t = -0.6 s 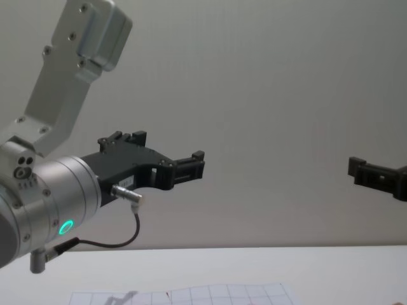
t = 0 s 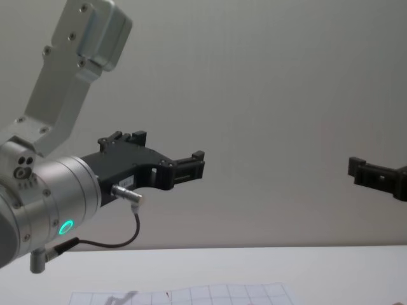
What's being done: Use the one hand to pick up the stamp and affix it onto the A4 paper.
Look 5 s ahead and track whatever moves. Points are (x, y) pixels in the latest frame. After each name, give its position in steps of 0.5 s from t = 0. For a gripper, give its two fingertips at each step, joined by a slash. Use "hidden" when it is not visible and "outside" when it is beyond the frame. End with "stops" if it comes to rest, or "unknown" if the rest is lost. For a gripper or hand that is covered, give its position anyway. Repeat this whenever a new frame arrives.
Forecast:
wooden stamp: (403, 304) (403, 304) (403, 304) (403, 304) (403, 304) (403, 304) (403, 304) (402, 304) (363, 273) (298, 246) (252, 275)
right gripper: (353, 165)/(406, 146) outside outside outside outside outside outside outside (357, 269)/(370, 261) (292, 240)/(306, 231) (244, 271)/(258, 262)

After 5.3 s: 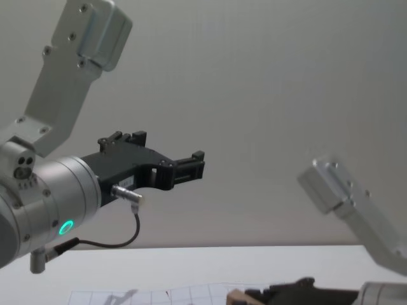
wooden stamp: (244, 304) (247, 282) (251, 260) (280, 196) (358, 207) (397, 252) hidden hidden hidden hidden hidden
right gripper: (235, 304)/(249, 295) (238, 282)/(254, 273) (242, 258)/(259, 250) (273, 194)/(292, 188) (351, 205)/(371, 199) (392, 252)/(406, 245) outside outside outside outside outside

